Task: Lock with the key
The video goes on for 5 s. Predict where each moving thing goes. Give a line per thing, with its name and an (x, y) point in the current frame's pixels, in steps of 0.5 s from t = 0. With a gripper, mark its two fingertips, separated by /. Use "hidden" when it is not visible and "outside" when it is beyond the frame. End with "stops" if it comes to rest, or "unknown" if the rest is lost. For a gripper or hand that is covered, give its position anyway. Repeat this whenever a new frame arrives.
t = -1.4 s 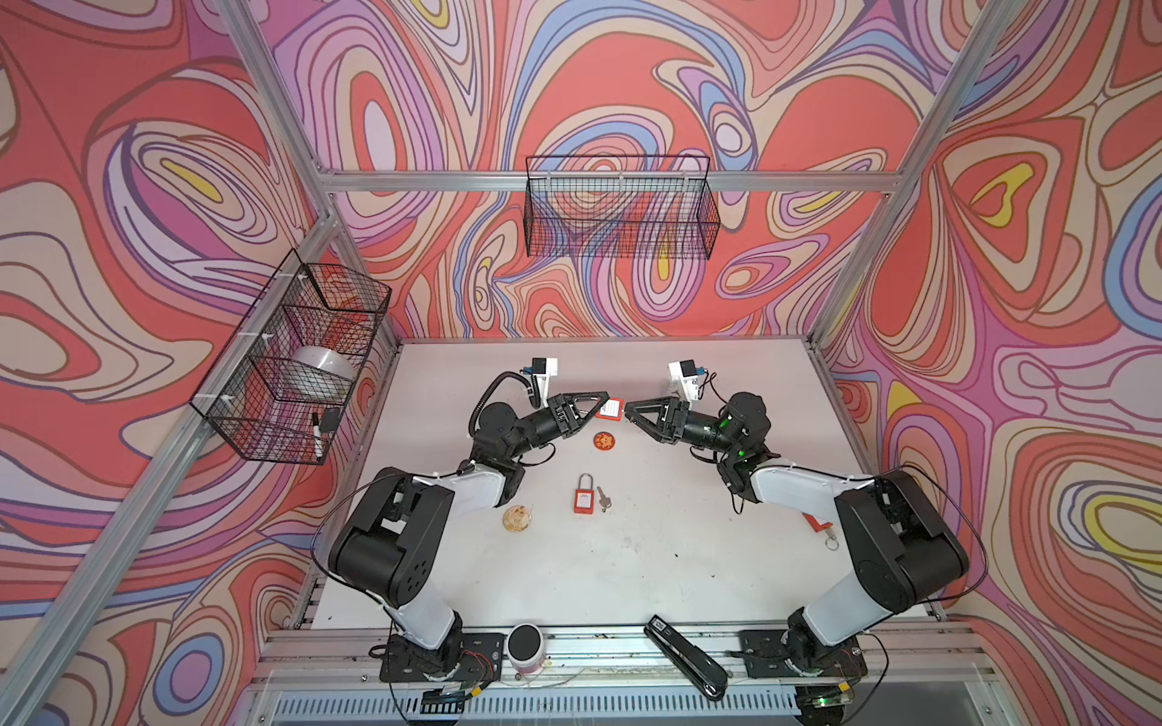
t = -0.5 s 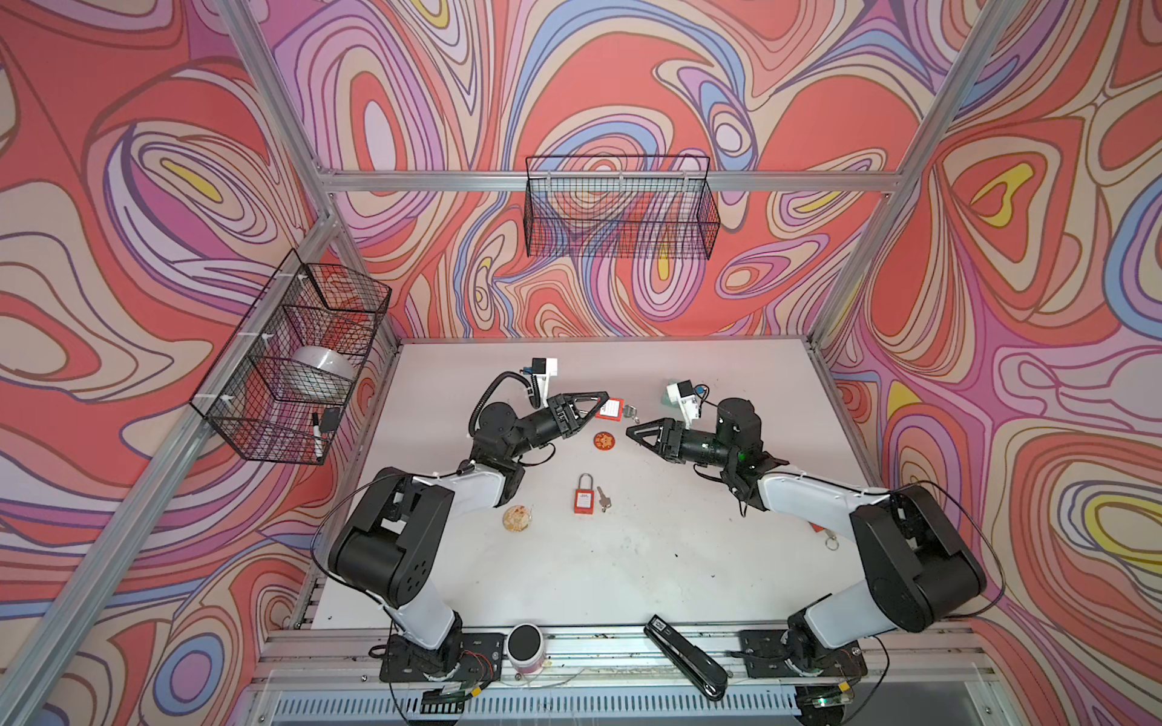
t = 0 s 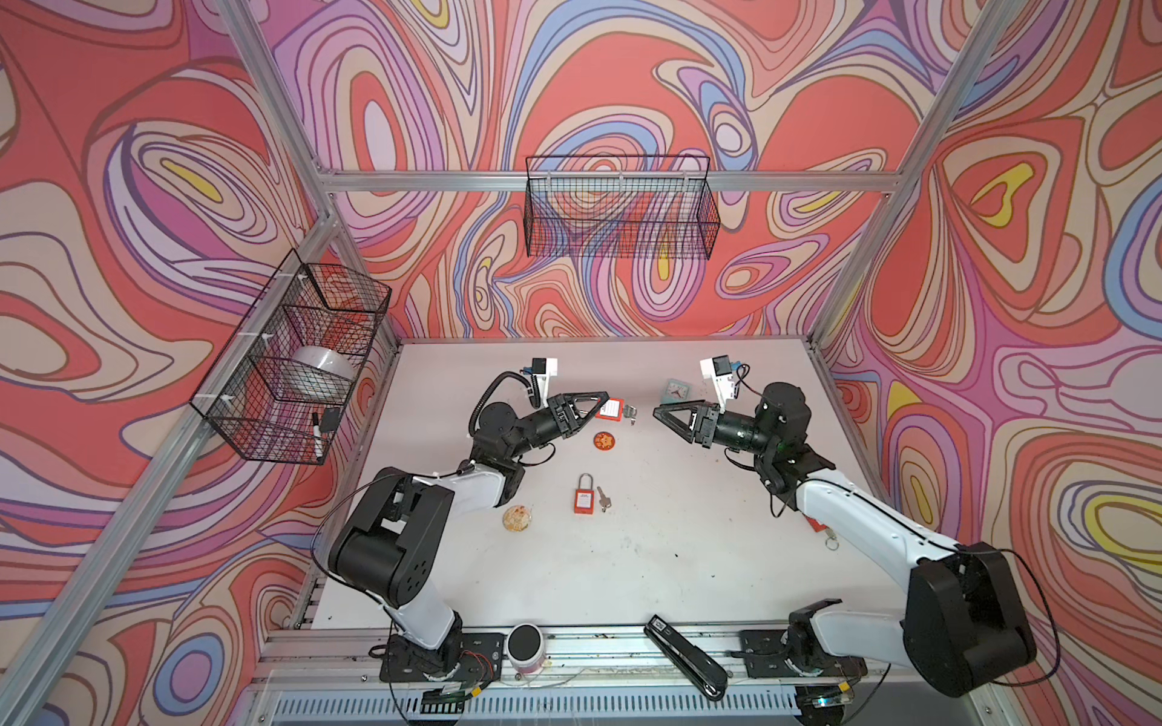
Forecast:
red padlock: (605, 407) (605, 407) (606, 407) (603, 406) (604, 417) (620, 459) (628, 495) stops
small silver keys: (630, 414) (631, 414) (631, 414) (637, 415) (654, 422) (678, 448) (690, 469) stops
robot's left gripper: (607, 399)/(608, 397) (607, 399)/(608, 397) (608, 398)/(608, 396) (611, 402)/(612, 400) (603, 403)/(605, 401) (631, 452)/(636, 452) (634, 491)/(639, 492) (634, 495)/(640, 496) (630, 495)/(643, 498) (630, 488)/(646, 492) (628, 483)/(645, 486)
robot's right gripper: (654, 411)/(659, 409) (636, 401)/(636, 401) (631, 405)/(631, 405) (638, 410)/(638, 410) (660, 412)/(660, 412) (691, 453)/(691, 453) (702, 466)/(702, 466) stops

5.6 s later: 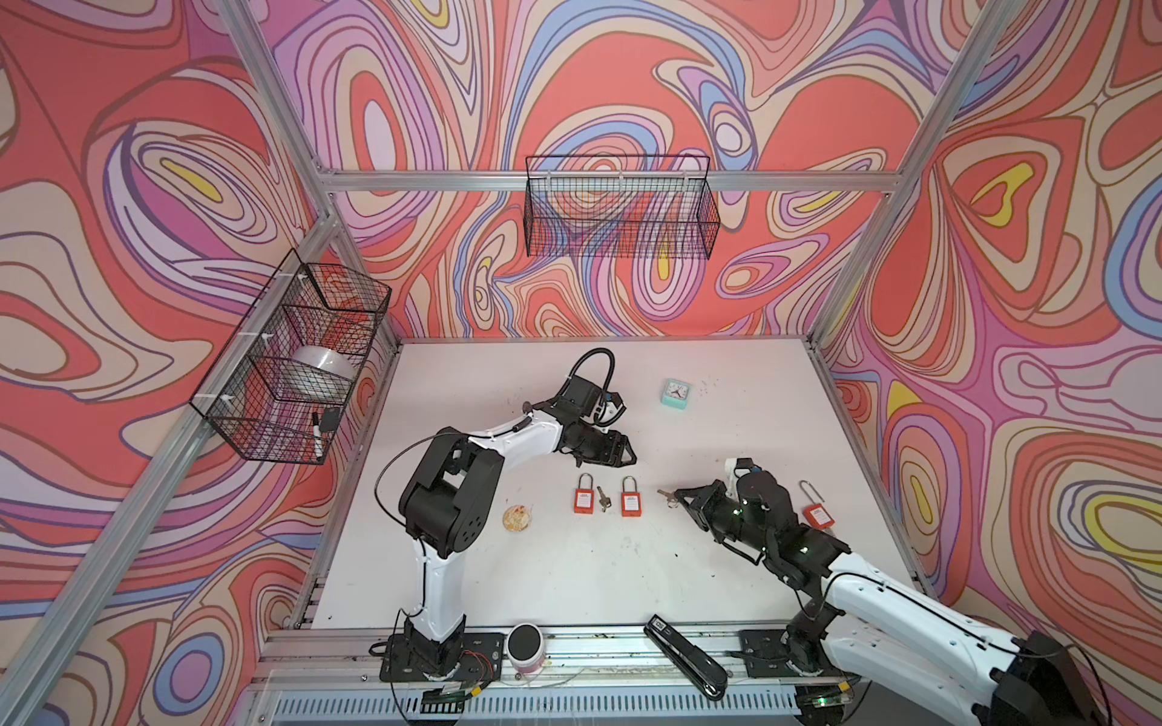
red padlock: (815, 508) (815, 508) (815, 508) (815, 508) (815, 508) (815, 508) hidden (815, 508) (815, 508) (814, 507) (794, 496)
robot's left gripper: (617, 458)/(635, 461) (600, 449)/(619, 451) (595, 455)/(614, 456) (592, 456)/(611, 457) (591, 455)/(610, 455) (590, 457)/(609, 458) (590, 452)/(609, 453) stops
robot's right gripper: (677, 492)/(677, 492) (666, 495)/(666, 495) (663, 493)/(663, 493) (665, 499)/(665, 499) (664, 499)/(664, 499) (665, 500)/(667, 505) (691, 454)/(699, 470) (778, 462)/(801, 491) (816, 475)/(841, 507) (817, 489)/(841, 522) (792, 479)/(815, 511)

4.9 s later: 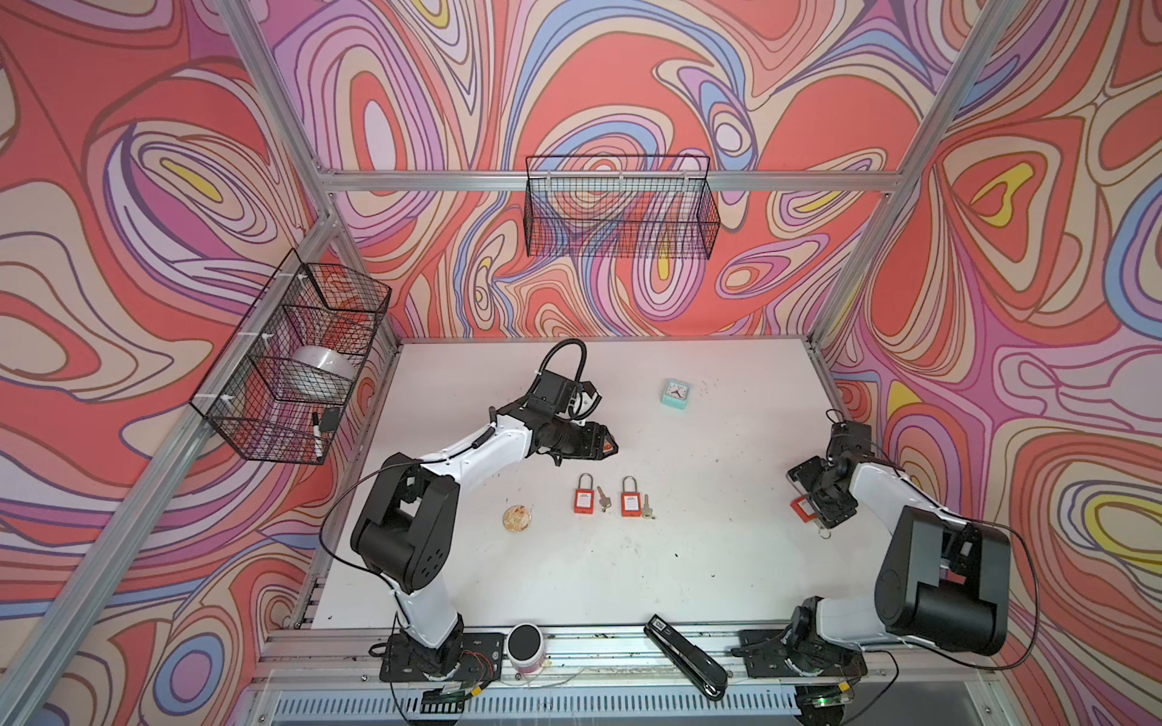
red padlock: (802, 501) (741, 463) (741, 461) (714, 453) (686, 445) (659, 437) (628, 448) (626, 439) (628, 434) (605, 382) (594, 357)
small silver keys: (822, 528) (752, 492) (746, 488) (720, 481) (693, 474) (666, 466) (641, 476) (639, 470) (637, 463) (623, 404) (617, 376)
robot's left gripper: (597, 450)/(617, 450) (594, 455)/(614, 456) (593, 457)/(614, 457) (594, 456)/(614, 456) (597, 453)/(617, 452) (613, 444)/(629, 439) (623, 444)/(638, 440) (625, 443)/(629, 442) (626, 436)/(631, 435) (599, 383)/(602, 381) (591, 353)/(592, 352)
robot's right gripper: (797, 481)/(821, 513) (731, 456)/(756, 484) (736, 463)/(767, 481) (725, 463)/(747, 471) (719, 471)/(733, 472) (657, 454)/(669, 451) (625, 462)/(636, 457) (623, 457)/(633, 451) (624, 445)/(645, 434) (652, 386)/(663, 388) (620, 369)/(615, 375)

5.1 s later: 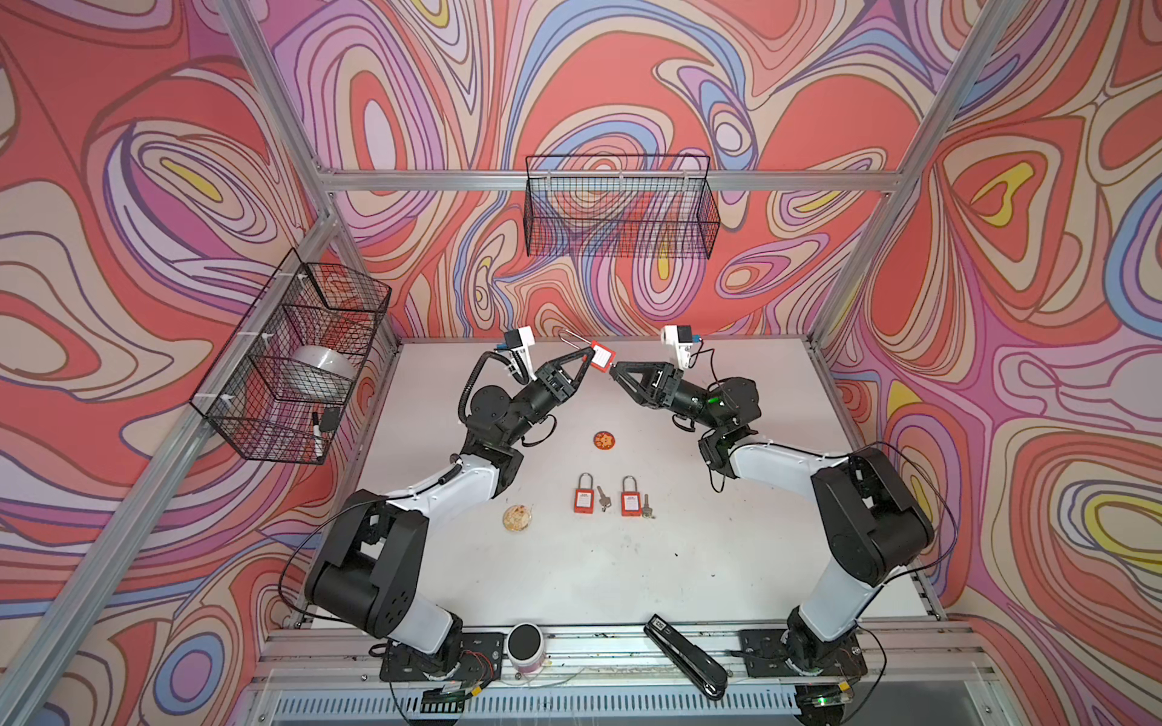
robot's left gripper: (591, 353)/(592, 352) (591, 353)/(592, 352) (587, 358)/(592, 355) (564, 360)/(574, 357) (558, 362)/(566, 357) (561, 354)/(564, 352) (563, 354)/(564, 353) (566, 351)/(566, 351) (570, 352)/(570, 352) (574, 354)/(574, 354) (581, 366)/(583, 363)
robot's right gripper: (618, 365)/(612, 370) (602, 363)/(598, 366) (598, 364)/(596, 365) (598, 365)/(596, 366) (598, 373)/(596, 375) stops

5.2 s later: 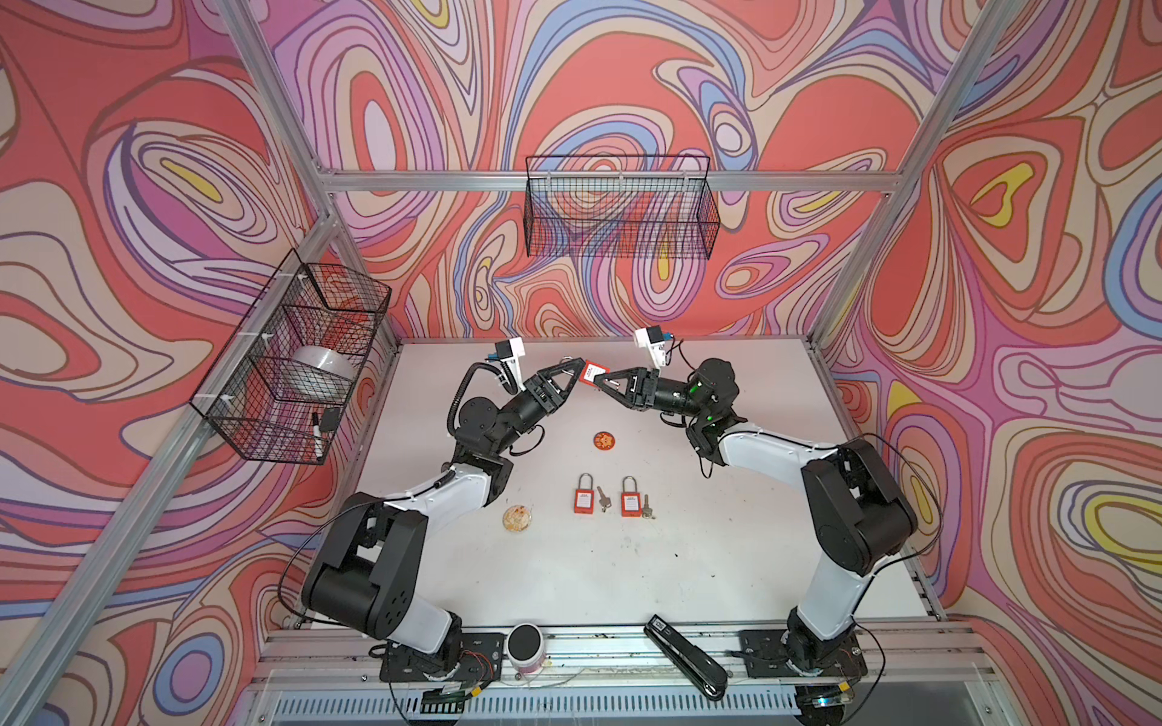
robot's right gripper: (594, 379)/(594, 381) (594, 380)/(594, 382) (595, 380)/(593, 383) (615, 375)/(613, 379) (611, 391)/(612, 395) (612, 408)/(618, 410) (632, 414)/(641, 413) (626, 380)/(628, 381) (618, 382)/(619, 384) (609, 392)/(610, 393) (610, 392)/(610, 392)

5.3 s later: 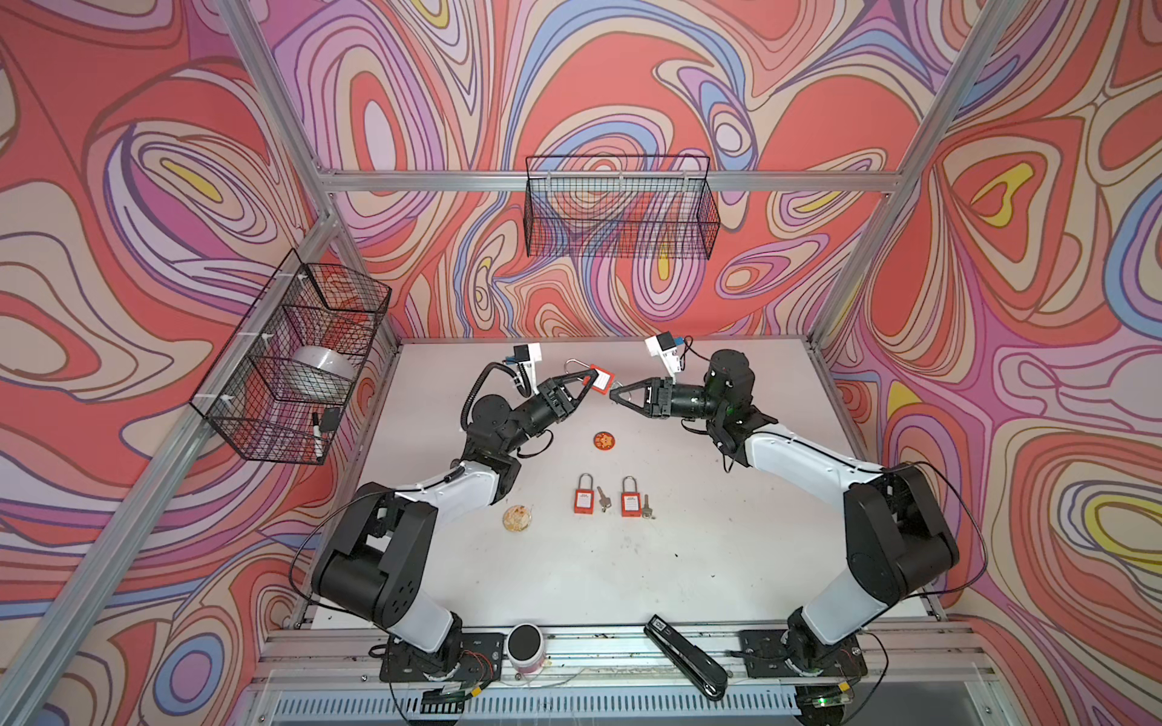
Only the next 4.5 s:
red padlock: (594, 376) (597, 381) (588, 378) (637, 428) (659, 481) (668, 490) stops
small silver keys: (616, 392) (623, 397) (648, 403) (690, 428) (715, 437) stops
robot's left gripper: (595, 375)/(596, 373) (598, 382)/(599, 380) (589, 377)/(590, 375) (639, 428)/(643, 426) (661, 478)/(666, 477) (670, 492)/(676, 491) stops
robot's right gripper: (610, 395)/(610, 395) (623, 405)/(623, 405) (650, 413)/(650, 413) (689, 435)/(689, 435) (715, 445)/(715, 445) stops

